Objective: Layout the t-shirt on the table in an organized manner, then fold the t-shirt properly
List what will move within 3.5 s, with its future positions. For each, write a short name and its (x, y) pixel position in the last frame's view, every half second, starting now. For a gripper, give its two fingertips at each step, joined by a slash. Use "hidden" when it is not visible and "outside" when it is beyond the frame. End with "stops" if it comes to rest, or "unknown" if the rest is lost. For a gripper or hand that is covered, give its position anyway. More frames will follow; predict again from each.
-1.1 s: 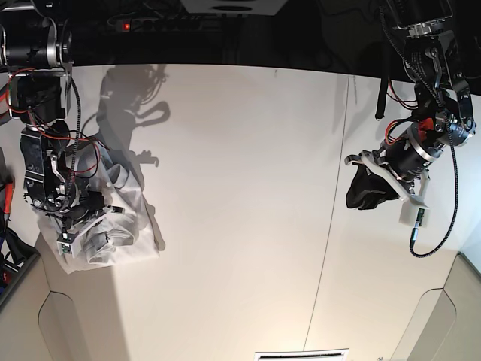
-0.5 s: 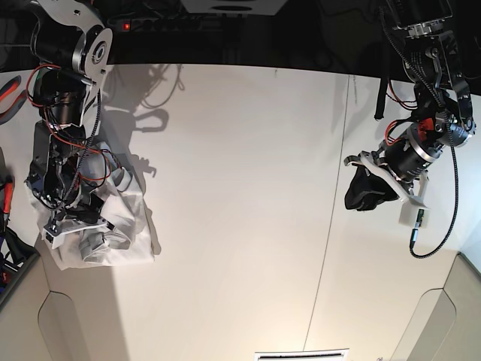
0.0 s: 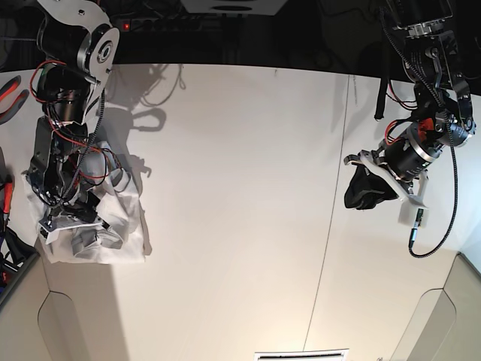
white t-shirt: (85, 208) (62, 184) stops
robot's left gripper: (361, 201)/(348, 199) (361, 196)/(348, 194) (361, 200)/(348, 198) (353, 171)/(352, 170) (418, 96)/(418, 96) outside outside (295, 1)/(295, 1)
robot's right gripper: (77, 183)/(77, 183) (50, 196)/(50, 196) (26, 283)/(26, 283) (33, 204)/(33, 204) (52, 98)/(52, 98) (73, 9)/(73, 9) outside outside

